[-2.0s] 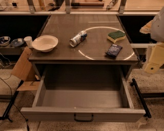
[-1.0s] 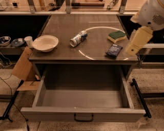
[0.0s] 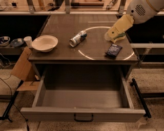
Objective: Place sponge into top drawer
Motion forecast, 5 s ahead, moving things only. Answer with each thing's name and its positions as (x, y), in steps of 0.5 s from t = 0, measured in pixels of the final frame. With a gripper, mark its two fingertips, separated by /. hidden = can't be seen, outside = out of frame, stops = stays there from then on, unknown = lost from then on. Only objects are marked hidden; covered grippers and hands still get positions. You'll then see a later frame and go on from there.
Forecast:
robot gripper with yellow fingers: (107, 38)/(125, 16) (104, 34)/(125, 19) (102, 31)/(128, 23) (105, 31)/(135, 29) (107, 31)/(140, 35) (106, 31)/(140, 38) (99, 33)/(134, 38) (96, 34)/(129, 39) (97, 35)/(127, 41) (98, 36)/(127, 42) (101, 35)/(128, 42)

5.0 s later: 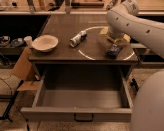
green and yellow sponge: (117, 36) (117, 36) (117, 36) (116, 36) (116, 36) (118, 33) (122, 29) (126, 31) (127, 34) (122, 37) (117, 40)
robot gripper with yellow fingers: (101, 35)/(128, 42) (102, 34)/(129, 42) (103, 34)/(127, 40) (108, 36)/(122, 39) (107, 35)/(121, 38) (110, 33)/(124, 36) (114, 30)/(128, 34) (117, 31)/(130, 33) (119, 35)/(129, 32) (114, 39)/(122, 35) (108, 42)/(116, 37)

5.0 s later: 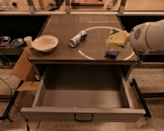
green and yellow sponge: (117, 40) (115, 42) (110, 45) (103, 56) (95, 66) (91, 72) (89, 75) (89, 77) (88, 78) (88, 77) (87, 74)
robot gripper with yellow fingers: (108, 42)/(116, 37) (106, 44)/(114, 39) (101, 49)/(108, 43) (94, 62)/(100, 54) (90, 74)/(94, 65) (87, 80)/(91, 71) (86, 84)/(90, 75) (85, 86)/(90, 77) (84, 86)/(90, 77) (83, 85)/(90, 76) (80, 81)/(91, 73)

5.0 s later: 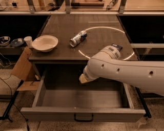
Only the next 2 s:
green and yellow sponge: (87, 74) (87, 74) (87, 74) (88, 77) (89, 87)
robot gripper with yellow fingers: (80, 81)/(91, 73) (80, 80)/(91, 73) (80, 80)/(91, 73) (79, 80)/(94, 72) (74, 82)/(100, 71)

